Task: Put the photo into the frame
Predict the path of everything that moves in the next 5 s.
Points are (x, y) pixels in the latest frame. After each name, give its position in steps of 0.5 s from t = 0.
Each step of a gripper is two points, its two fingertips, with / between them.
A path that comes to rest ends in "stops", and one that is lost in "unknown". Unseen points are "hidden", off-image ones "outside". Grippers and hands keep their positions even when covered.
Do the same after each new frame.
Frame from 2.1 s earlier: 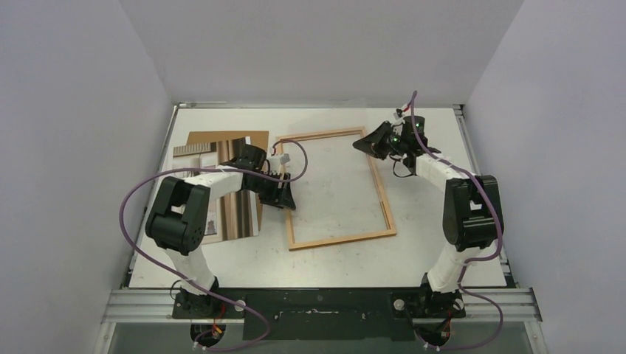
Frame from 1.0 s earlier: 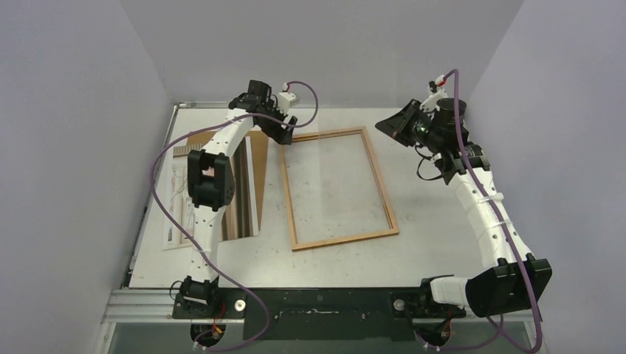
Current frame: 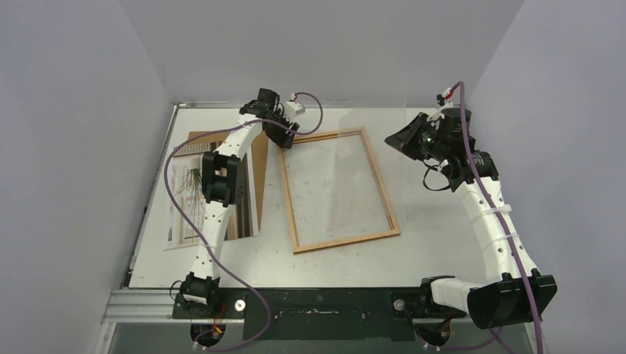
wooden picture frame: (335, 188) (341, 195) (345, 183) (346, 177) stops
clear plastic sheet: (366, 156) (362, 158) (353, 159) (337, 162) (315, 174) (315, 186) (312, 185) (305, 183) stops
robot's left gripper: (283, 139)/(291, 147) (272, 161)/(278, 163) (270, 176)/(275, 177) (254, 155)/(275, 161) (246, 145)/(257, 165) (241, 146)/(255, 172) (249, 147)/(257, 165) (252, 159)/(253, 162) stops
robot's right gripper: (387, 140)/(388, 141) (386, 140)/(387, 141) (377, 140)/(379, 141) (355, 142)/(356, 143) (331, 164)/(332, 164) (335, 176)/(336, 174) (333, 177)/(334, 175) (327, 168)/(327, 166) (327, 158)/(342, 147) (364, 169)/(381, 174) (360, 193)/(373, 200)

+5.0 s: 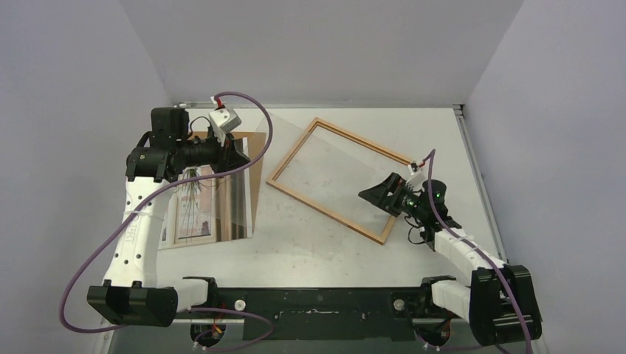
clear plastic sheet: (303, 186) (303, 186) (301, 186) (306, 180) (315, 177) (330, 176) (341, 175) (343, 176) stops
robot's left gripper: (251, 160)/(251, 161) (250, 159)/(251, 160) (249, 160)/(250, 161) (242, 155)/(243, 155) (249, 154)/(252, 155) (261, 140)/(276, 147) (266, 140)/(282, 148) (268, 153)/(279, 158) (269, 159)/(279, 163) stops
robot's right gripper: (359, 194)/(371, 201) (343, 203)/(353, 210) (334, 199)/(338, 204) (343, 183)/(344, 183) (348, 188)/(349, 189) (372, 173)/(373, 174) (380, 183)/(381, 184) (385, 185)/(386, 186) (387, 183)/(388, 184) stops

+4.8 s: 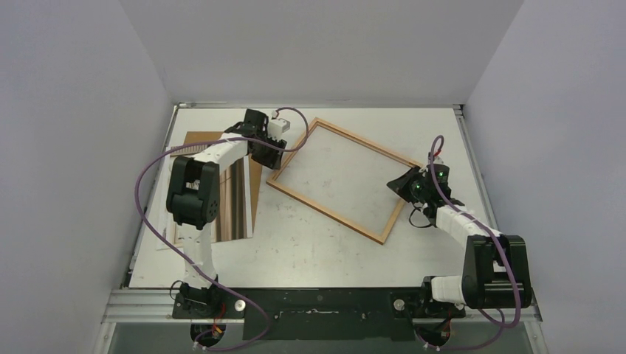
wooden picture frame: (346, 177) (346, 177) (346, 177) (346, 177) (344, 182) (339, 192) (334, 194) stops
clear plastic sheet: (346, 177) (347, 174) (350, 166) (355, 156) (356, 153) (347, 154) (333, 165) (327, 163) (319, 158) (319, 170) (324, 183)
robot's left gripper: (271, 163)/(280, 167) (272, 163)/(281, 168) (275, 166)/(279, 168) (275, 167)/(279, 169) (272, 179)/(275, 181) (254, 198)/(266, 203) (243, 163)/(258, 167) (243, 181)/(258, 183) (228, 173)/(242, 171) (224, 170)/(238, 168) (241, 179)/(255, 181)
robot's right gripper: (389, 184)/(390, 185) (392, 184)/(393, 185) (392, 159)/(393, 159) (398, 140)/(399, 140) (398, 139)/(400, 140) (384, 139)/(385, 140) (368, 146)/(369, 147) (366, 145)/(367, 146) (350, 136)/(351, 137) (350, 168)/(351, 169) (363, 175)/(364, 176)

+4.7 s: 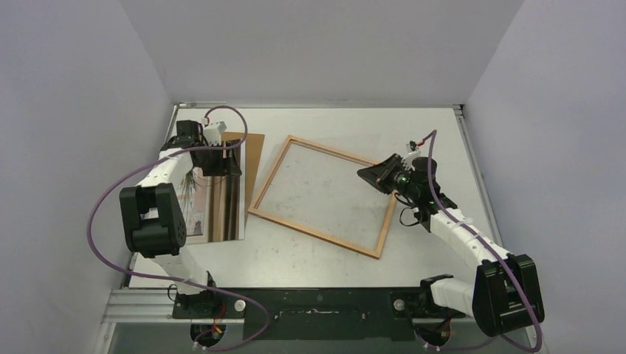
clear plastic sheet: (322, 179) (325, 187) (328, 192) (330, 193) (331, 194) (331, 194) (331, 194) (331, 194) (331, 194) (331, 195) (334, 182)
robot's left gripper: (227, 174)/(241, 172) (245, 181)/(260, 183) (245, 181)/(259, 185) (246, 182)/(260, 185) (248, 183)/(263, 187) (249, 183)/(264, 188) (251, 183)/(265, 188) (253, 180)/(266, 186) (254, 181)/(267, 187) (259, 184)/(265, 187) (257, 179)/(267, 182)
robot's right gripper: (358, 172)/(359, 173) (367, 186)/(368, 187) (371, 189)/(372, 190) (375, 189)/(376, 190) (377, 191)/(378, 192) (377, 193)/(378, 194) (376, 194)/(377, 195) (377, 194)/(377, 195) (378, 194)/(379, 195) (377, 197)/(378, 198) (379, 174)/(380, 175)

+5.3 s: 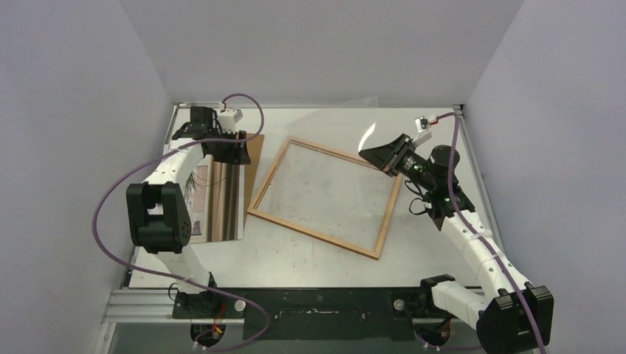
wooden picture frame: (330, 195) (324, 195) (324, 195) (324, 195) (324, 195) (328, 192) (335, 194) (340, 191) (341, 186) stops
clear plastic sheet: (324, 162) (323, 174) (335, 161) (357, 139) (388, 122) (403, 115) stops
robot's left gripper: (238, 160)/(251, 162) (231, 172)/(246, 174) (246, 190)/(259, 197) (251, 197)/(264, 208) (260, 207)/(265, 227) (276, 214)/(273, 222) (281, 197)/(278, 201) (286, 159)/(278, 166) (281, 133)/(288, 154) (283, 187)/(306, 193) (287, 194)/(297, 196)
robot's right gripper: (361, 152)/(362, 152) (361, 162)/(361, 163) (370, 146)/(370, 147) (387, 129)/(388, 130) (417, 115)/(418, 116) (427, 114)/(428, 115) stops

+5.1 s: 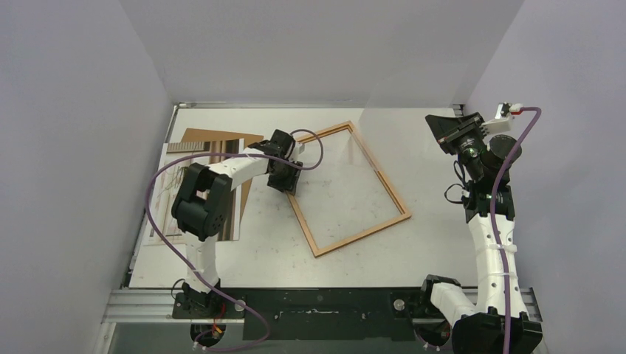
wooden picture frame: (338, 185) (333, 192) (331, 197) stops
clear plastic sheet: (401, 113) (390, 117) (386, 114) (347, 87) (311, 73) (305, 88) (284, 90) (253, 89) (267, 129) (275, 141) (273, 133)
robot's left gripper: (284, 190)/(294, 193) (280, 186)/(287, 189) (275, 181)/(289, 189) (272, 130)/(288, 130) (278, 134)/(285, 122) (264, 114)/(266, 105) (255, 102)/(255, 102) (239, 96)/(240, 96) (254, 131)/(255, 132) (256, 138)/(257, 139) (259, 130)/(260, 131)
robot's right gripper: (428, 117)/(429, 118) (422, 117)/(423, 118) (414, 117)/(415, 118) (385, 92)/(386, 93) (347, 78)/(348, 78) (353, 95)/(354, 96) (335, 130)/(337, 131) (331, 166)/(352, 162) (338, 143)/(351, 135) (330, 156)/(333, 153) (312, 170)/(317, 169)

